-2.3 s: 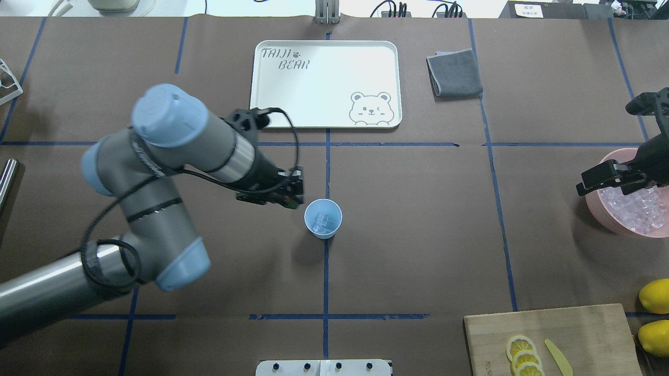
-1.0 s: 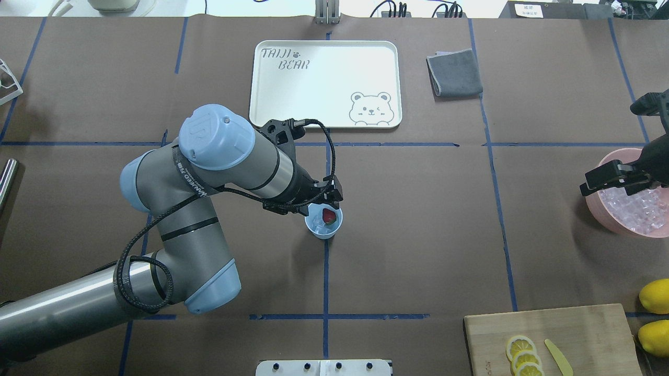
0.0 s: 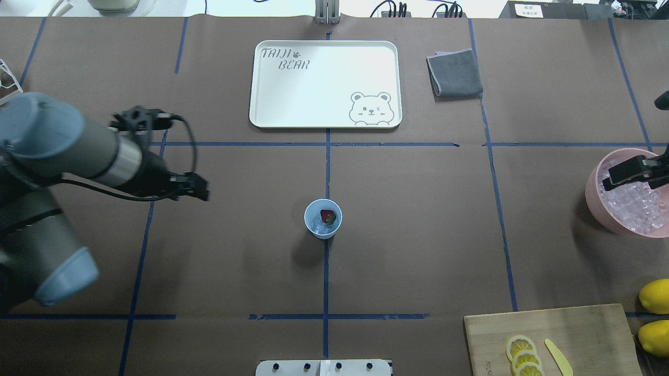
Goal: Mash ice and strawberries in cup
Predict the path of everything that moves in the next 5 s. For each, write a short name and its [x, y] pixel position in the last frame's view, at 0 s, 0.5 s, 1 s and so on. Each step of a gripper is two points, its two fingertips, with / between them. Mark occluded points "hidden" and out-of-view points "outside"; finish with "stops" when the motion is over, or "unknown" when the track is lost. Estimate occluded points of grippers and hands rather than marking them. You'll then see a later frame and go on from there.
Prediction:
steel muddler with black tip: hidden [1, 192] [1, 192] [1, 192] [1, 192] [1, 192] [1, 192] [6, 191] [34, 180] [62, 170] [143, 180]
robot's left gripper: [129, 195]/[156, 199] [3, 188]/[31, 196] outside/[9, 186] outside/[14, 183] outside/[15, 186] outside/[22, 187] outside/[23, 192] [0, 191]/[22, 193] [18, 179]/[30, 180] [58, 149]/[69, 152] [178, 167]/[186, 175]
robot's right gripper: [617, 183]/[659, 181] [647, 175]/outside [659, 172]/outside [659, 172]/outside [661, 171]/outside stops

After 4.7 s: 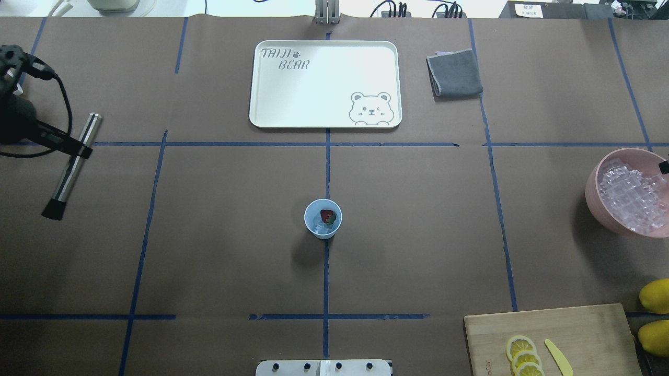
steel muddler with black tip: [73, 166] [186, 185] [268, 175] [327, 166] [329, 178] [331, 189] [333, 196] [335, 198] [333, 189] [318, 164] [284, 143]
robot's left gripper: [91, 152]/[101, 157] [235, 167]/[243, 178] [304, 141]/[314, 154] [329, 148]/[340, 160] [335, 168]/[345, 180] [335, 177]/[345, 188] [332, 184]/[341, 196] [335, 189]/[343, 201] [343, 180]/[352, 192] [331, 156]/[341, 168] [287, 127]/[298, 137]
robot's right gripper: [662, 169]/outside [666, 166]/outside outside outside outside outside outside outside outside outside outside

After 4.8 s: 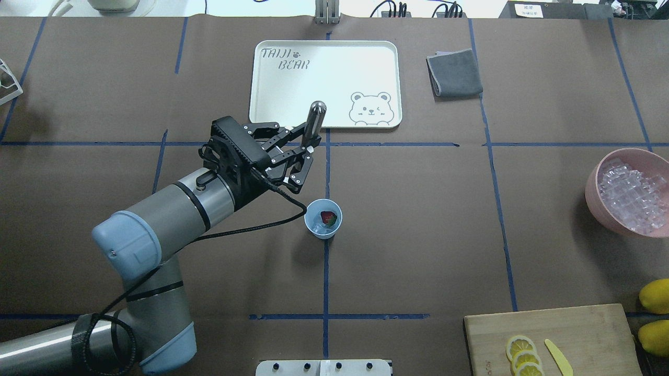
steel muddler with black tip: [307, 146] [227, 136] [110, 132] [22, 144] hidden hidden hidden [0, 195] stops
robot's left gripper: [307, 129]/[318, 140] [229, 123]/[239, 132] [112, 115]/[124, 121] [16, 138]/[30, 141] outside/[6, 182] outside/[0, 193] outside/[1, 194] outside/[3, 194] outside/[6, 193] stops

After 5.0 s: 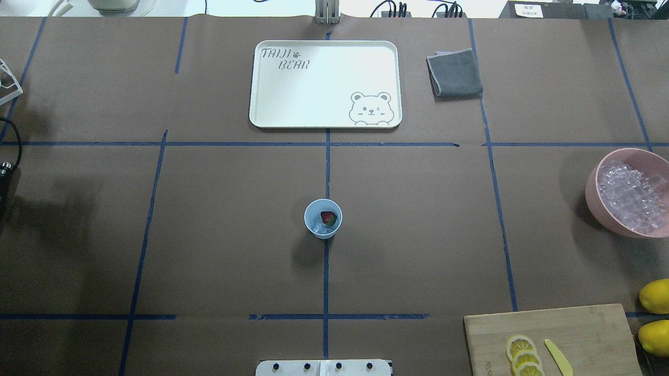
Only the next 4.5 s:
robot's left gripper: outside/[10, 194] outside/[20, 190] outside outside outside outside outside stops

